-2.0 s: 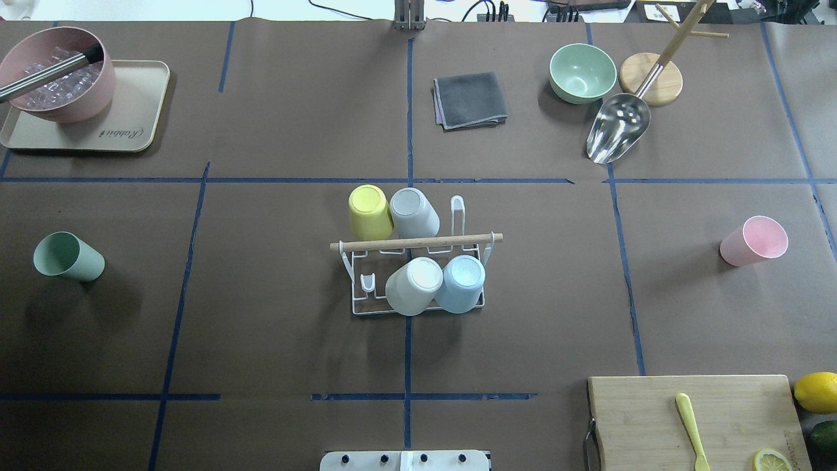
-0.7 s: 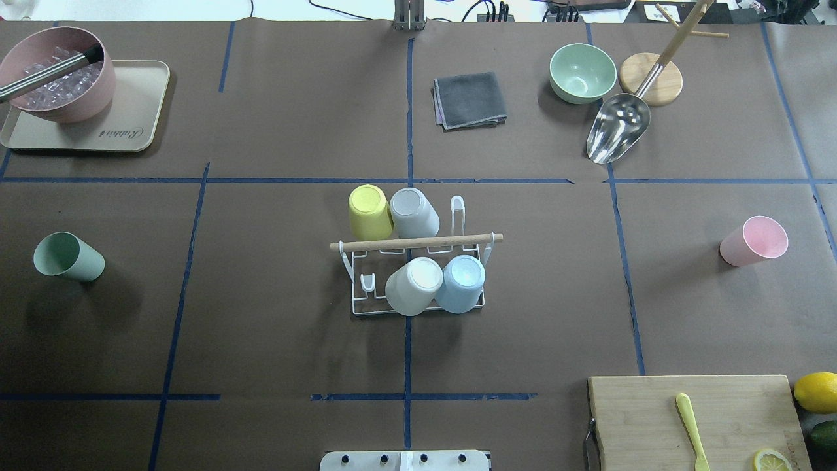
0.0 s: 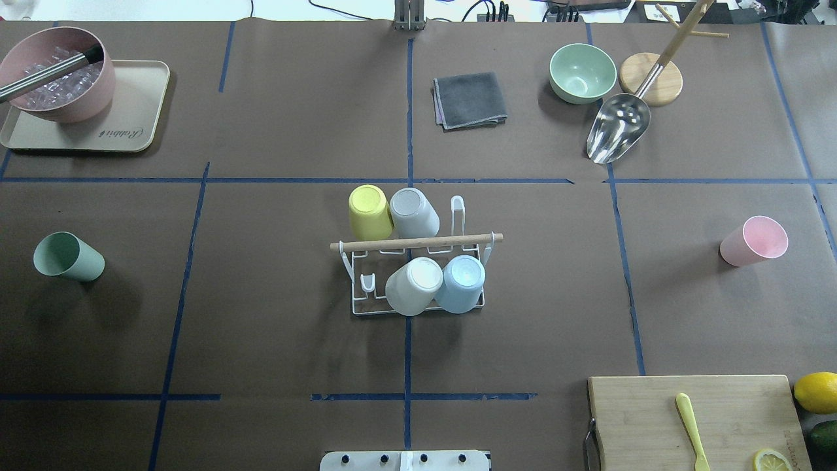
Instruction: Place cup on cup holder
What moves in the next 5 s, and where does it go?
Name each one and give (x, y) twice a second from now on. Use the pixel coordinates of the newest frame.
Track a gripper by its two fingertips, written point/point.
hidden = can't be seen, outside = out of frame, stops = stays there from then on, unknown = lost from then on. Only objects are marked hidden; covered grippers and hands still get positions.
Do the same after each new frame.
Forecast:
robot's left gripper: outside outside outside (47, 159)/(93, 181) (85, 171)/(124, 193) (80, 194)/(118, 215) (64, 213)/(104, 232) (60, 230)/(104, 245) (57, 239)/(101, 253) (51, 248)/(97, 262) (50, 262)/(96, 276)
robot's right gripper: outside outside outside (803, 204)/outside (746, 215)/(790, 188) (721, 225)/(755, 188) (702, 231)/(729, 194) (720, 244)/(742, 205) (730, 249)/(752, 210) (732, 256)/(756, 218) (742, 261)/(766, 223)

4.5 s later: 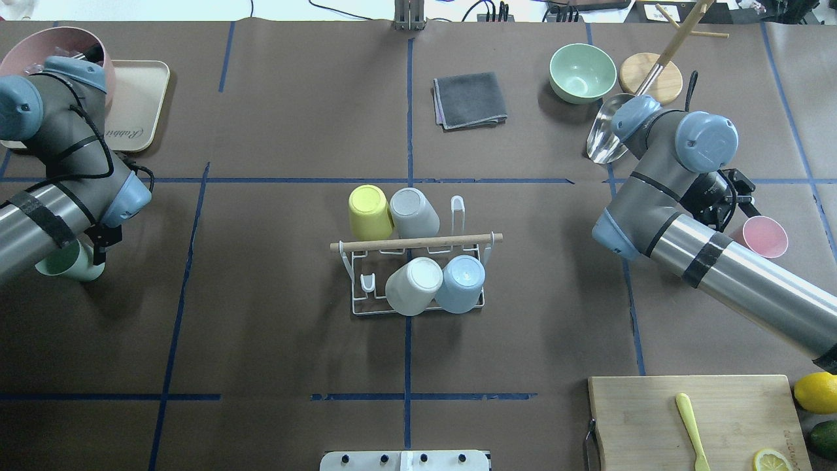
green cup: (69, 256) (68, 260) (66, 265) (71, 252) (108, 199) (170, 135) (243, 87) (271, 85) (293, 115) (326, 174) (339, 233)
pink cup: (755, 242) (755, 241) (756, 241) (748, 236) (707, 220) hidden (598, 161) (541, 109) (485, 129) (463, 162) (447, 162)
robot's left gripper: (51, 248)/(97, 262) (50, 262)/(96, 276) (52, 272)/(87, 283) (52, 263)/(86, 272) (77, 210)/(109, 224) (169, 130)/(190, 153) (248, 81)/(258, 115) (284, 73)/(288, 115) (304, 92)/(314, 142) (338, 148)/(353, 199) (347, 203)/(371, 254)
robot's right gripper: (732, 256)/(756, 219) (743, 261)/(766, 223) (748, 263)/(771, 225) (748, 258)/(766, 228) (713, 238)/(729, 206) (647, 221)/(663, 191) (594, 181)/(611, 154) (528, 139)/(548, 109) (466, 162)/(484, 125) (443, 186)/(464, 149) (427, 188)/(449, 153)

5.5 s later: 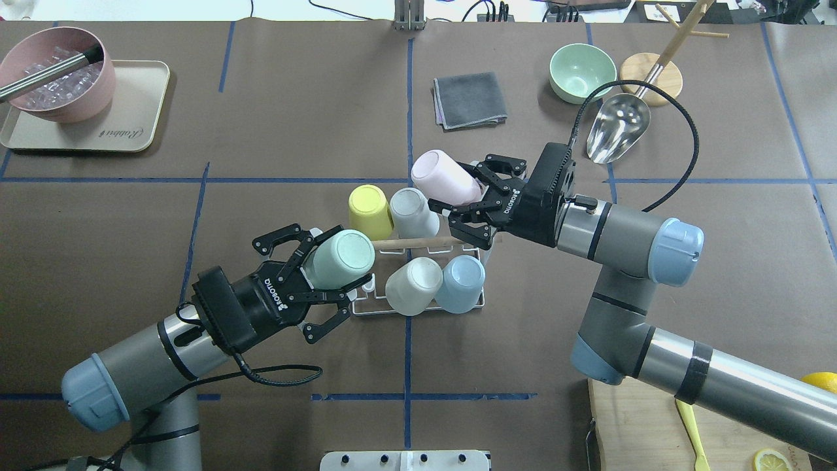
green cup: (339, 260) (355, 263) (366, 266) (365, 266) (366, 284) (367, 291) stops
pink cup: (447, 181) (450, 186) (450, 192) (456, 209) (458, 216) stops
robot's left gripper: (344, 231)/(369, 274) (363, 237)/(387, 277) (371, 240)/(395, 279) (369, 241)/(393, 279) (361, 236)/(391, 284) (354, 222)/(387, 273) (338, 163)/(377, 214) (324, 135)/(363, 185) (223, 82)/(260, 125) (51, 71)/(102, 99) outside/(9, 163)
robot's right gripper: (429, 202)/(450, 169) (434, 208)/(454, 175) (433, 213)/(453, 179) (434, 219)/(457, 178) (435, 219)/(461, 177) (454, 194)/(482, 159) (543, 178)/(580, 156) (720, 184)/(772, 187) outside outside outside

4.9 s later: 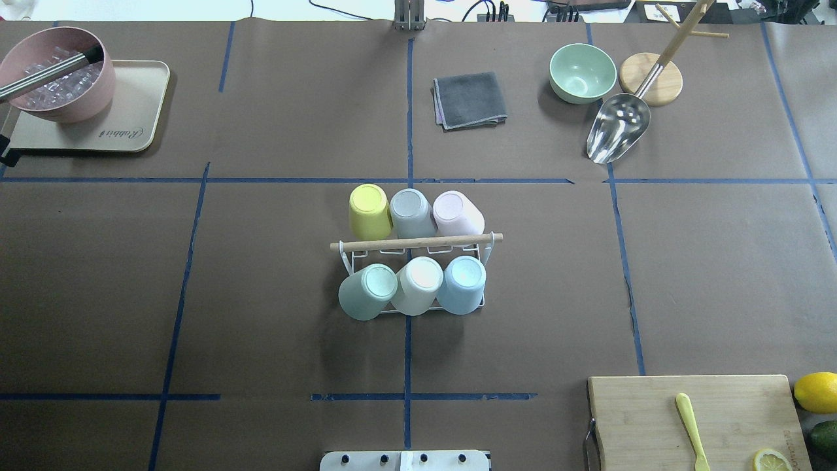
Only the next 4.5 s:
robot's left gripper: outside/(20, 156) outside outside outside outside outside stops

